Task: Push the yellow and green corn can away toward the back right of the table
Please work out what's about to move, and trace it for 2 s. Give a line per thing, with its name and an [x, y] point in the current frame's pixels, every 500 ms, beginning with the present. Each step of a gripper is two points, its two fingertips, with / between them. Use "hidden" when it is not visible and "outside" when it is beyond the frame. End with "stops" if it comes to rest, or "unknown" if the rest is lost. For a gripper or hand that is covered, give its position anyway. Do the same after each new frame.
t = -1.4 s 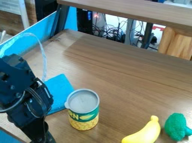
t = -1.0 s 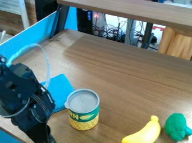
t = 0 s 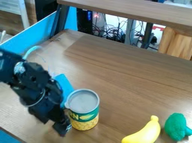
yellow and green corn can: [83, 109] [87, 105] [99, 91] [112, 79] [118, 74]
black robot gripper: [45, 123]/[62, 136] [65, 116]/[82, 129] [79, 104]/[97, 114] [93, 90]/[112, 98] [98, 88]/[116, 95]

